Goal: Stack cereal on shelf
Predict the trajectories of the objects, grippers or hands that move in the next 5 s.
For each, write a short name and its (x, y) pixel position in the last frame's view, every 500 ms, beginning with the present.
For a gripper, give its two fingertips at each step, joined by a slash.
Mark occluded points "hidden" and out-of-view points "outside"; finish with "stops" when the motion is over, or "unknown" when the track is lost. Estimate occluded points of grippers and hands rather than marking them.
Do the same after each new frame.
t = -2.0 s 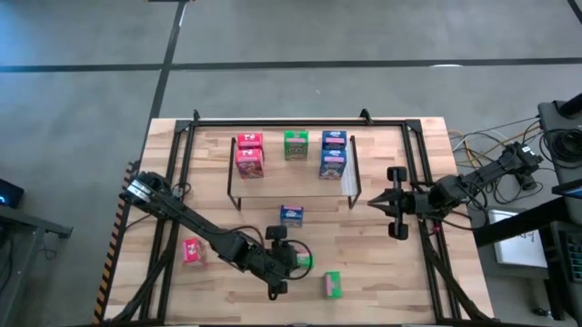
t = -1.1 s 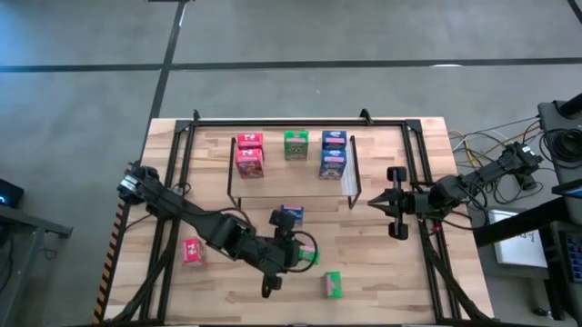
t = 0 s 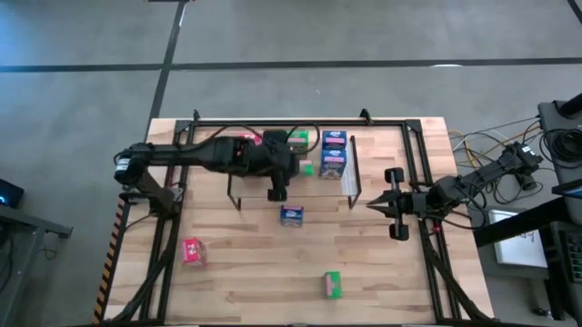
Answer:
robot's left gripper: (296, 162)/(296, 173) (296, 161)/(297, 171) (296, 157)/(297, 171) (294, 154)/(296, 170) (287, 155)/(289, 170) (295, 184)/(296, 197) (295, 184)/(295, 187) (291, 177)/(291, 177) (290, 176)/(290, 176) (289, 175)/(289, 175) (291, 180)/(291, 180)

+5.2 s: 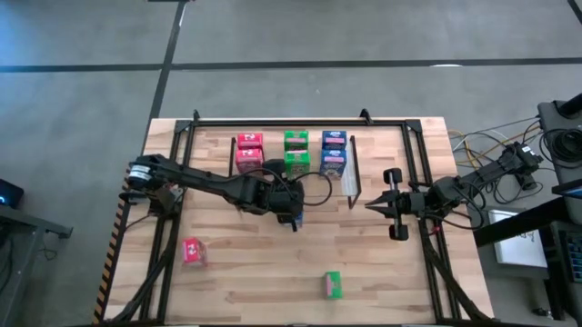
robot's left gripper: (293, 183)/(293, 183) (293, 178)/(293, 178) (294, 177)/(294, 177) (296, 175)/(296, 175) (296, 181)/(296, 181) (285, 207)/(285, 207) (275, 239)/(275, 239) (272, 244)/(272, 245) (241, 241)/(243, 245) (208, 254)/(219, 258) (185, 252)/(203, 255)
robot's right gripper: (365, 206)/(365, 206) (365, 206)/(365, 206) (365, 206)/(365, 206) (365, 206)/(365, 206) (365, 206)/(365, 206) (365, 206)/(365, 206) (366, 206)/(366, 206) (366, 205)/(366, 205) (369, 202)/(369, 202) (374, 198)/(374, 198) (375, 197)/(375, 197)

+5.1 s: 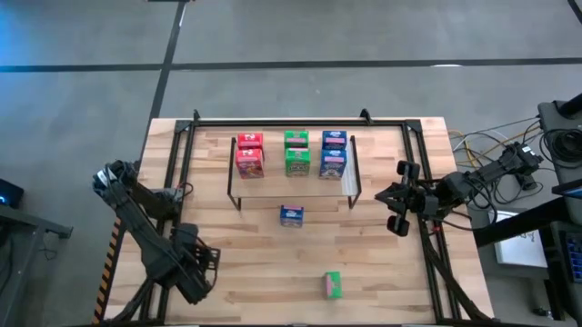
pink cereal box: hidden hidden hidden hidden (224, 246) (256, 228) (253, 208) (249, 190) (249, 181) stops
robot's left gripper: (183, 250)/(201, 253) (180, 246)/(197, 248) (183, 250)/(198, 252) (186, 252)/(198, 253) (218, 250)/(226, 258) (245, 222)/(250, 234) (248, 200)/(250, 213) (248, 185)/(247, 197) (249, 177)/(247, 190) stops

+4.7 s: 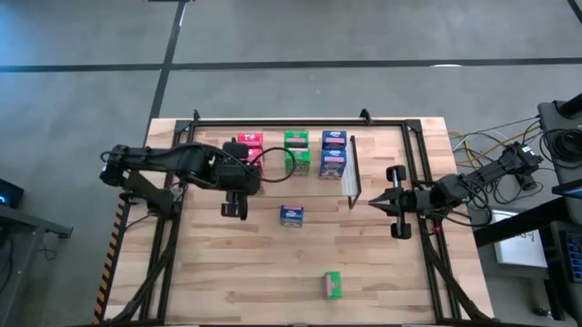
robot's left gripper: (250, 176)/(249, 188) (250, 177)/(250, 189) (250, 176)/(249, 188) (250, 170)/(249, 186) (249, 168)/(249, 185) (248, 169)/(247, 186) (248, 183)/(248, 201) (263, 203)/(264, 221) (264, 203)/(265, 208) (267, 197)/(267, 197) (261, 193)/(261, 193)

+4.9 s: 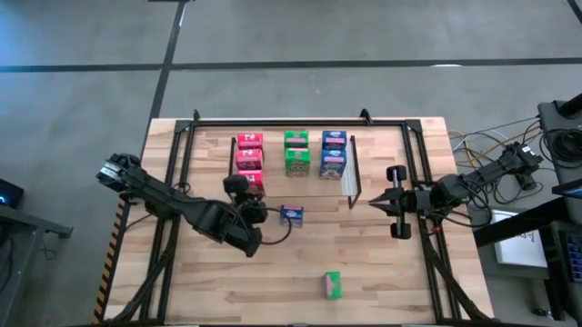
robot's left gripper: (262, 194)/(262, 194) (259, 191)/(259, 191) (259, 192)/(259, 192) (267, 205)/(267, 205) (265, 212)/(265, 212) (257, 210)/(257, 210) (254, 216)/(254, 216) (247, 222)/(247, 222) stops
robot's right gripper: (369, 203)/(369, 203) (369, 203)/(369, 203) (369, 203)/(369, 203) (369, 203)/(369, 203) (367, 204)/(367, 204) (343, 218)/(343, 218) (317, 250)/(317, 250) (322, 272)/(322, 272) (337, 288)/(338, 288) (329, 287)/(343, 283) (325, 282)/(341, 278)

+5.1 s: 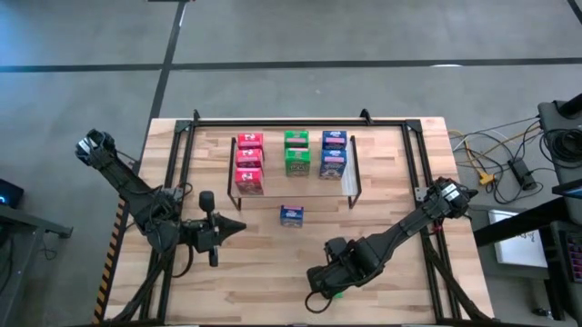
green cereal box: (333, 284) (333, 284) (334, 286) (335, 286) (315, 255) (302, 228) (301, 205) (299, 183) stops
robot's right gripper: (325, 281)/(341, 277) (324, 279)/(339, 275) (327, 280)/(341, 276) (328, 280)/(339, 276) (317, 264)/(327, 257) (300, 214)/(306, 203) (306, 188)/(308, 176) (306, 188)/(307, 176) (305, 187)/(306, 175) stops

